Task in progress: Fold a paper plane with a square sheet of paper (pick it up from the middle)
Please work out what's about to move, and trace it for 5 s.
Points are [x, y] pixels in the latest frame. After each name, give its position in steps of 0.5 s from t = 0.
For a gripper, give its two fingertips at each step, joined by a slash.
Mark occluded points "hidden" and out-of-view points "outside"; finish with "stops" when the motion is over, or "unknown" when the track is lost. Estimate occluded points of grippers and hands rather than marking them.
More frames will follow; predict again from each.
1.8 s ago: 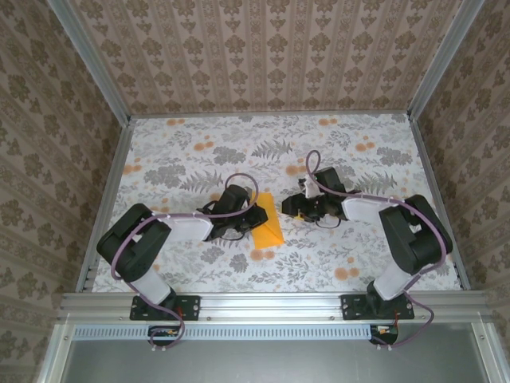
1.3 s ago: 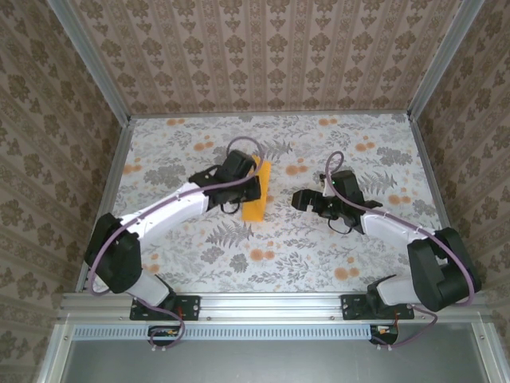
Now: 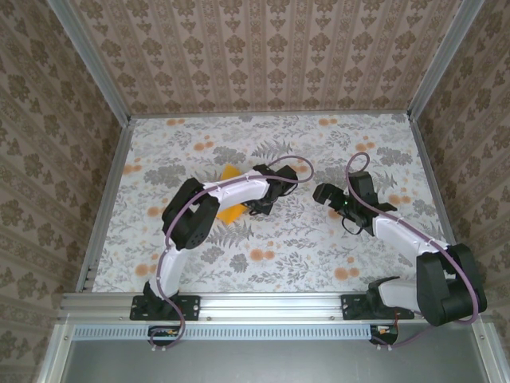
orange paper: [229, 195] [241, 200] [251, 204] [251, 204] [254, 210] [272, 221] stops
robot's left gripper: [246, 202]/[251, 205] [258, 199]/[275, 204] [219, 196]/[246, 194] [182, 215]/[206, 201] [186, 216]/[209, 203] [222, 211]/[235, 205] [270, 208]/[273, 207] [267, 220]/[268, 220] stops
robot's right gripper: [318, 193]/[339, 205] [316, 195]/[337, 207] [279, 202]/[299, 207] [231, 207]/[243, 207] [234, 219]/[247, 217] [268, 238]/[281, 236] [291, 226]/[303, 230] [290, 232]/[298, 235] [288, 238]/[297, 241] [285, 244]/[293, 246] [287, 241]/[289, 242]

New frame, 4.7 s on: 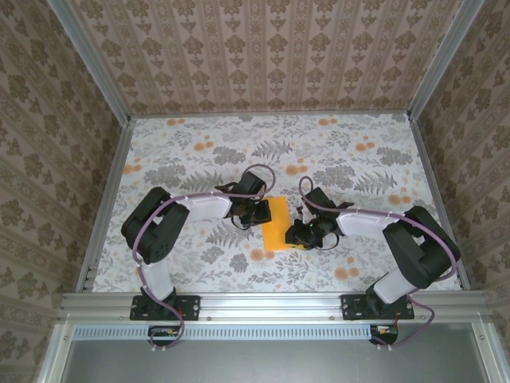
robot's left gripper: [266, 220]/[267, 220] [267, 221]/[268, 220] [266, 216]/[268, 216] [262, 215]/[263, 215] [262, 214]/[263, 214] [262, 214]/[263, 214] [262, 214]/[263, 214] [262, 214]/[263, 214] [255, 211]/[260, 209] [257, 210]/[258, 209] [269, 223]/[269, 223]
robot's right gripper: [286, 244]/[291, 246] [286, 239]/[287, 239] [276, 229]/[277, 230] [275, 229]/[276, 230] [273, 227]/[274, 228] [273, 228]/[274, 229] [272, 228]/[274, 229] [273, 229]/[274, 230] [268, 225]/[274, 230] [272, 229]/[274, 229] [273, 229]/[273, 229]

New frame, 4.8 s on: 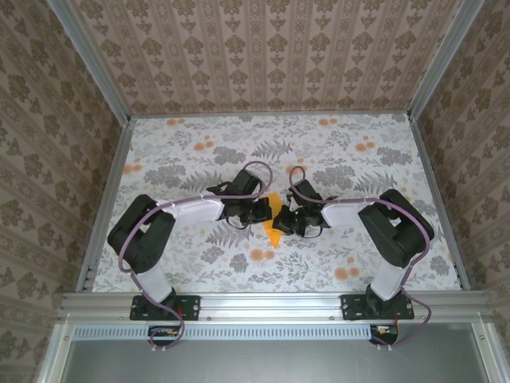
robot's right gripper: [273, 229]/[273, 229] [273, 229]/[273, 229] [273, 228]/[273, 228] [275, 243]/[276, 243] [275, 247]/[275, 247] [275, 240]/[276, 240] [276, 230]/[277, 230] [280, 217]/[281, 217] [282, 216]/[283, 216] [282, 214]/[282, 214] [277, 217]/[277, 217]

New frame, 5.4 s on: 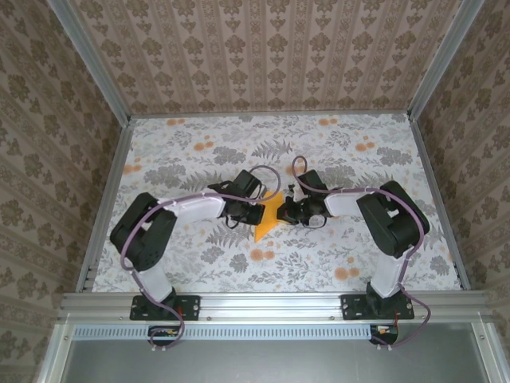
robot's left gripper: [258, 219]/[258, 219] [258, 229]/[258, 229] [253, 231]/[253, 231] [254, 230]/[254, 230] [253, 228]/[253, 228] [253, 227]/[253, 227] [253, 224]/[253, 224] [260, 223]/[260, 223] [258, 222]/[258, 222] [249, 223]/[249, 223] [232, 225]/[232, 225]
robot's right gripper: [276, 219]/[276, 220] [271, 224]/[271, 224] [271, 223]/[271, 224] [266, 224]/[267, 224] [265, 225]/[265, 225] [283, 214]/[283, 214] [269, 222]/[269, 222] stops

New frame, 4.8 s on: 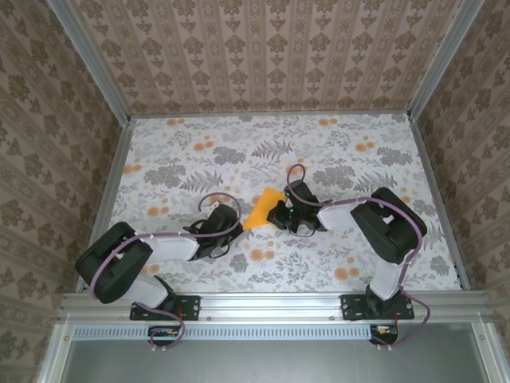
orange paper: [266, 209] [269, 212] [273, 215] [274, 216] [274, 216] [274, 216] [274, 216] [274, 216] [276, 213] stops
robot's left gripper: [236, 225]/[236, 225] [239, 216]/[241, 215] [263, 222]/[265, 222] [265, 222]/[265, 222] [260, 222]/[260, 222] [260, 222]/[260, 222] [260, 223]/[260, 223] [255, 221]/[257, 221] [247, 212]/[259, 213] [253, 211]/[270, 222] [262, 213]/[273, 224]
robot's right gripper: [269, 221]/[269, 221] [274, 224]/[274, 224] [282, 219]/[288, 221] [287, 219]/[295, 224] [283, 222]/[291, 228] [279, 221]/[285, 225] [277, 219]/[281, 223] [277, 222]/[278, 224] [279, 217]/[279, 217] [279, 211]/[279, 211] [278, 209]/[278, 209]

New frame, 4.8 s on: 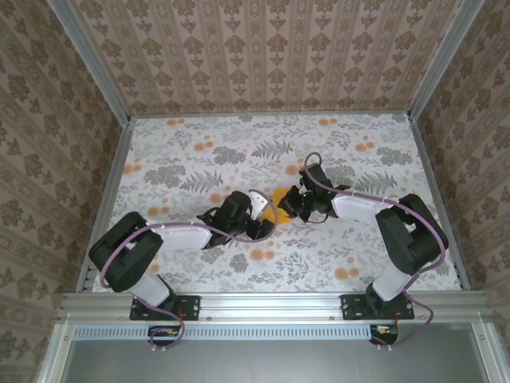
robot's left gripper: [259, 212]/[272, 223] [267, 214]/[272, 220] [272, 220]/[273, 221] [268, 218]/[268, 219] [269, 219]/[270, 219] [268, 219]/[269, 219] [267, 221]/[270, 221] [260, 215]/[265, 215] [269, 217]/[271, 217] stops
robot's right gripper: [278, 209]/[278, 209] [279, 210]/[279, 210] [279, 210]/[284, 214] [281, 204]/[291, 212] [279, 209]/[287, 215] [275, 208]/[282, 213] [275, 210]/[283, 215] stops

